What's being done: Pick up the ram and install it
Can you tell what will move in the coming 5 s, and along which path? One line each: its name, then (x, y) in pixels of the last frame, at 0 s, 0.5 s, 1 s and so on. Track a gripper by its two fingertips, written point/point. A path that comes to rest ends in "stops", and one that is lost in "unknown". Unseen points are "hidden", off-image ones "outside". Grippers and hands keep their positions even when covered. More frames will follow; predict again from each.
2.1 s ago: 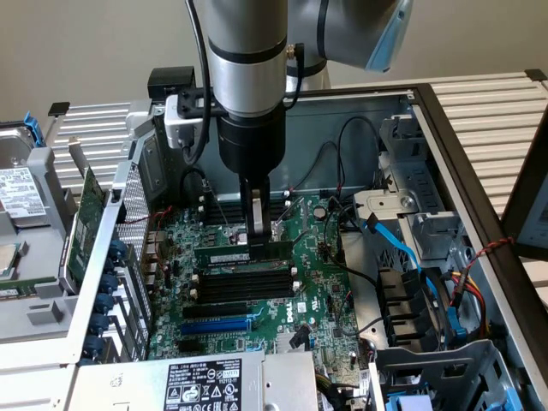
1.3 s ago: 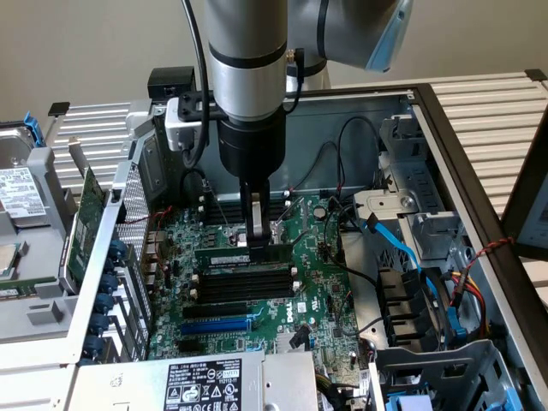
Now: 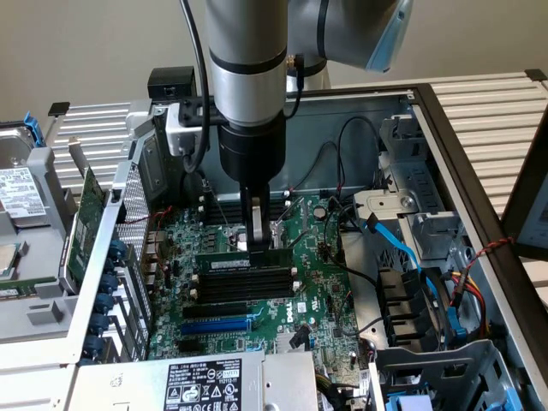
green RAM stick: (244, 261) (244, 264) (245, 265) (245, 267) (245, 269) (245, 271) (245, 273) (245, 274) stops
black robot gripper: (257, 265)/(257, 260) (258, 267)/(258, 263) (258, 269)/(258, 265) (258, 271)/(258, 267) (258, 273)/(258, 269) (258, 274)/(258, 270) (258, 276)/(258, 272) (258, 277)/(258, 273) stops

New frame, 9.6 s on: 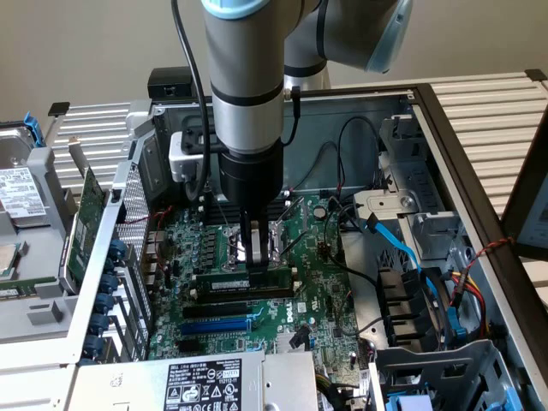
black robot gripper: (257, 285)/(257, 281) (257, 286)/(257, 282) (257, 287)/(257, 283) (257, 287)/(257, 282) (256, 286)/(256, 279) (254, 284)/(254, 276) (253, 281)/(253, 274) (252, 280)/(252, 273) (250, 279)/(250, 273) stops

